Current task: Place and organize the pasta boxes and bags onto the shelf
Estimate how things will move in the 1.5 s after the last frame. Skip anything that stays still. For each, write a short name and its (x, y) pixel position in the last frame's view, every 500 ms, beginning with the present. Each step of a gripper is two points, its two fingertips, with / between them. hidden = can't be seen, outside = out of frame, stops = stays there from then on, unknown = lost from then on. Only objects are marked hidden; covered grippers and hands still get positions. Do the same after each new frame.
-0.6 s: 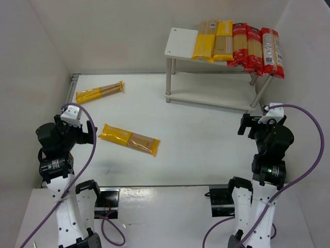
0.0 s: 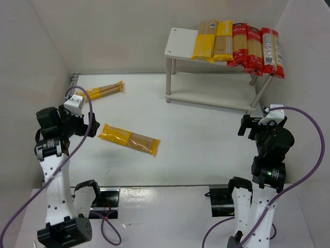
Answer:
robot's left gripper: (81, 118)/(99, 123) (84, 104)/(98, 112) (81, 88)/(92, 99) (84, 90)/(91, 102)

